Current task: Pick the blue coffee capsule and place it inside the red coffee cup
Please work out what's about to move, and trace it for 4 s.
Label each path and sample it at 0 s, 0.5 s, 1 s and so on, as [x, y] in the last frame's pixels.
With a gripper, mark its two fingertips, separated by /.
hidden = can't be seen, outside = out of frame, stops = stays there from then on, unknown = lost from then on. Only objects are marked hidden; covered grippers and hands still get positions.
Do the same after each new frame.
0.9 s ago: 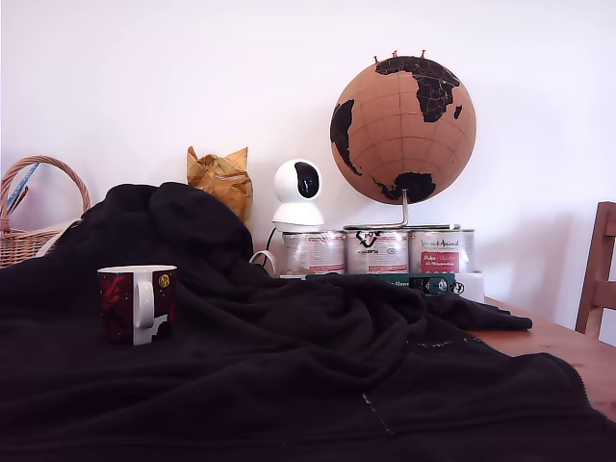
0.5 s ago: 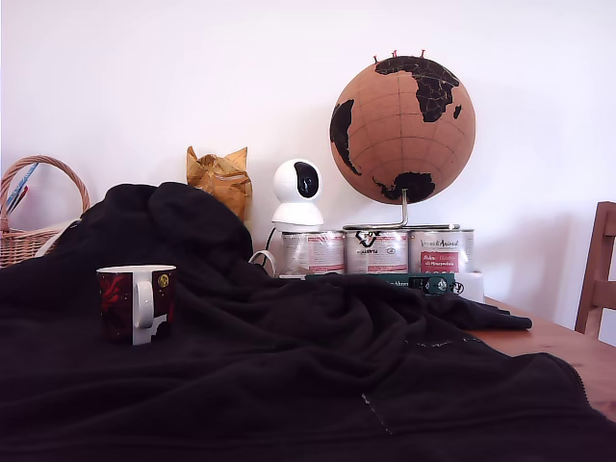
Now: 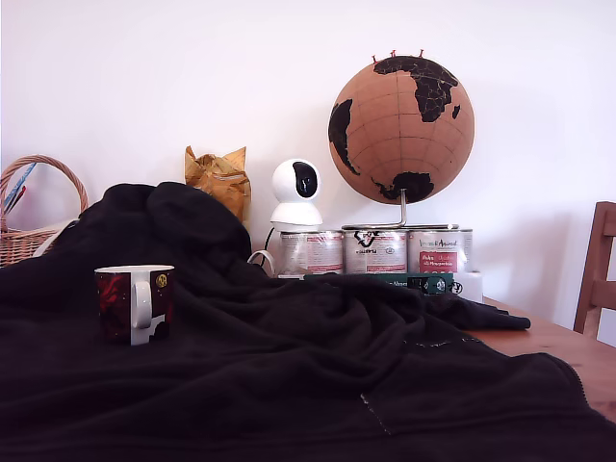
blue coffee capsule: hidden hidden hidden hidden hidden [83, 234] [131, 239] hidden hidden
gripper: outside outside outside outside outside [57, 250]/[76, 245] [139, 243]/[156, 240] [117, 263]/[151, 258] [109, 202]/[123, 200]

